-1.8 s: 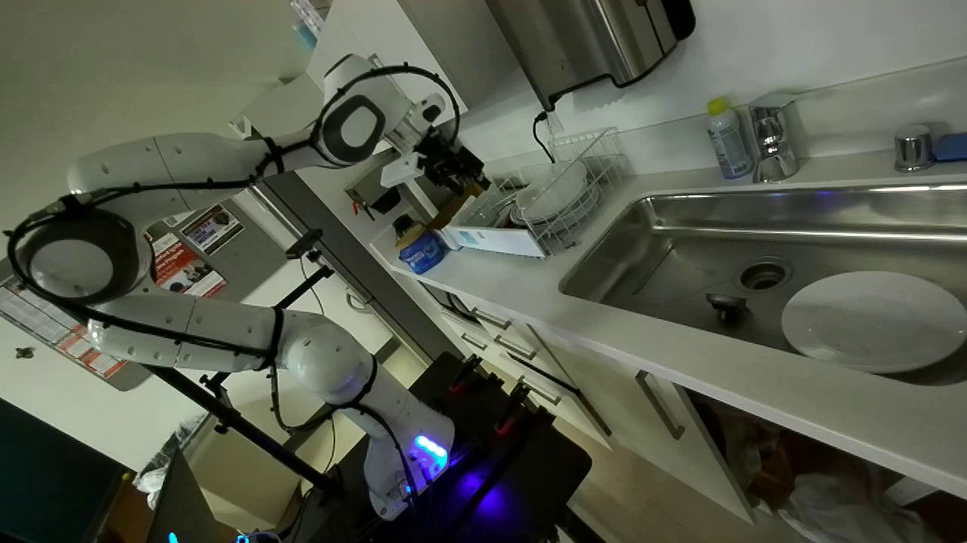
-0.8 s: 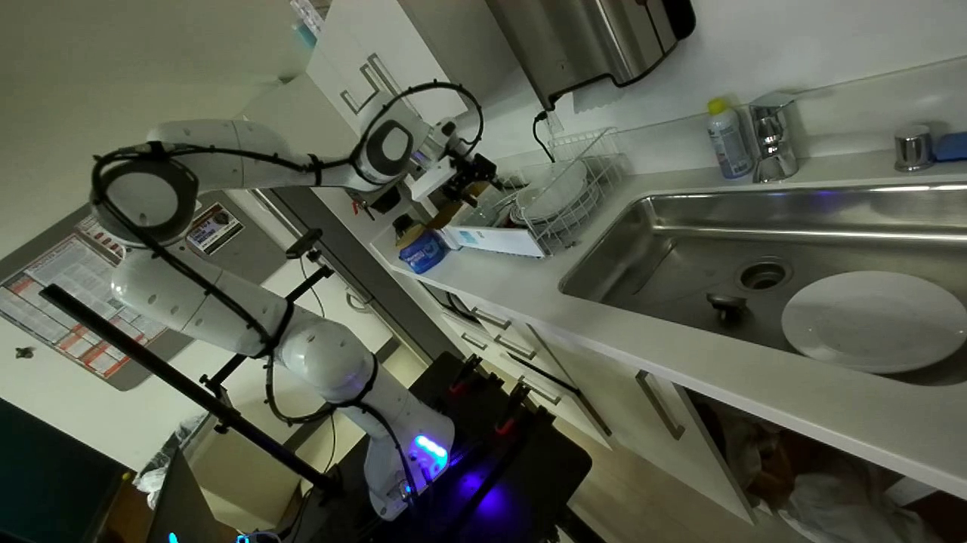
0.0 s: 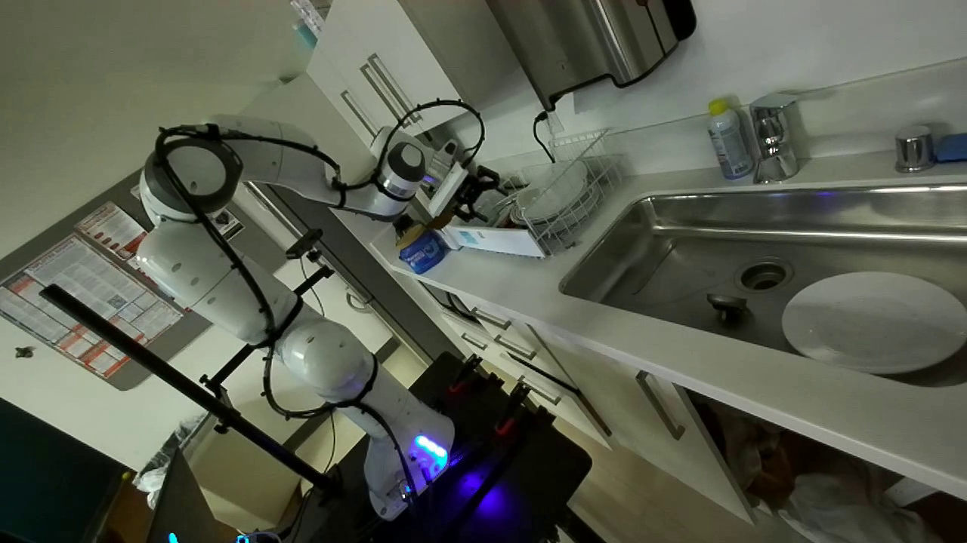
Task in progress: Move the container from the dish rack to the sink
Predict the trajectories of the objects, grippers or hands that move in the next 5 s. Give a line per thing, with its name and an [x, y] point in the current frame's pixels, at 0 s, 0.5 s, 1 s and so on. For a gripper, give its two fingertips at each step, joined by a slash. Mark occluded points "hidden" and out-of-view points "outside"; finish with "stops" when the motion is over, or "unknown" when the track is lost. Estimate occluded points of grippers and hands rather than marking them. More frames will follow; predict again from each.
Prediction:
translucent plastic container: [553, 187] [553, 187] [553, 187] [553, 187] [553, 187] [553, 187] [554, 186] [554, 186] [554, 183] [550, 177] [532, 171]
gripper: [506, 194]/[488, 218] [508, 176]/[499, 207] [510, 157]/[511, 187] [525, 173]/[527, 202] [521, 176]/[524, 204] [520, 177]/[527, 203] [525, 169]/[536, 193] [529, 168]/[538, 184] [534, 174]/[536, 176] [528, 174]/[528, 175] [507, 172]/[508, 173]

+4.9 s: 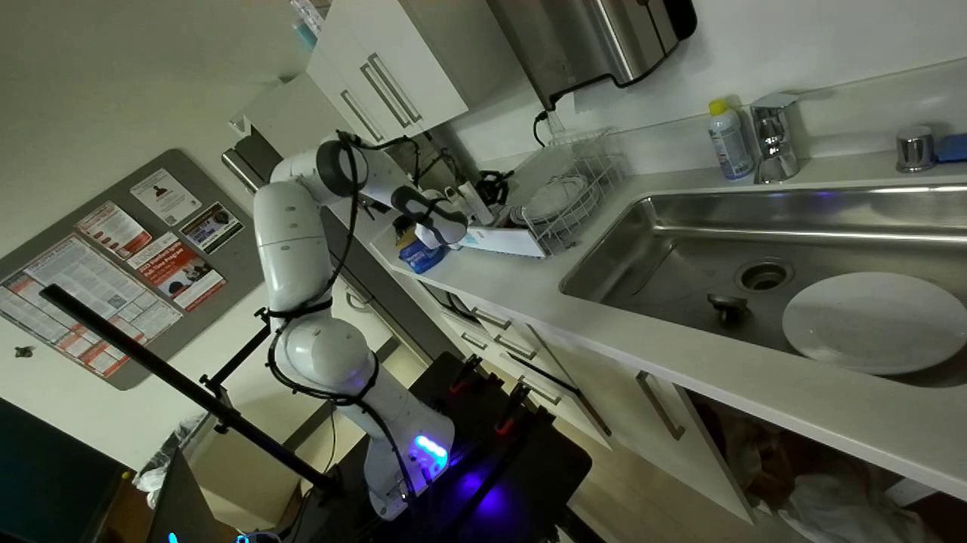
translucent plastic container: [538, 172] [518, 167] [508, 160] [524, 166] [540, 171] [558, 180] [576, 189] [596, 199] [617, 213] [612, 217] [635, 234]
gripper: [513, 173]/[513, 174] [493, 167]/[494, 168] [482, 159]/[483, 160] [488, 164]/[488, 165] [509, 164]/[509, 165] [537, 167]/[537, 169] [553, 180]/[553, 182] [567, 188]/[567, 189] [587, 201]/[587, 202] [585, 204]/[585, 205] [622, 210]/[622, 211]

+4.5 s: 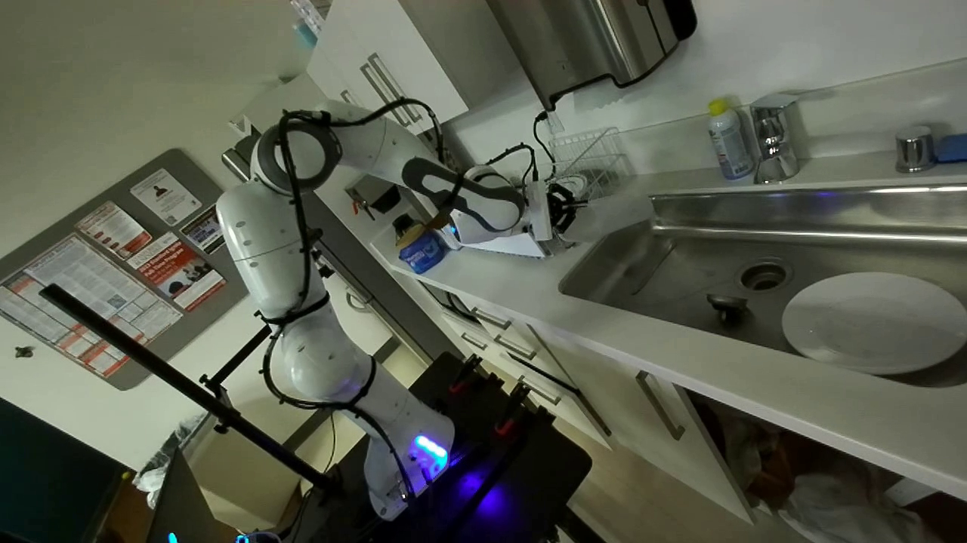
translucent plastic container: [610, 216] [633, 233] [656, 251] [677, 267] [682, 270] [686, 274] [687, 276] [681, 278] stops
gripper: [584, 203]/[584, 205] [620, 209]/[620, 211] [634, 223]/[634, 224] [654, 245]/[654, 246] [672, 250]/[671, 253] [667, 242]/[662, 265] [662, 237]/[652, 268] [661, 247]/[647, 276] [655, 259]/[634, 282] [652, 262]/[625, 280] [625, 238]/[600, 258]

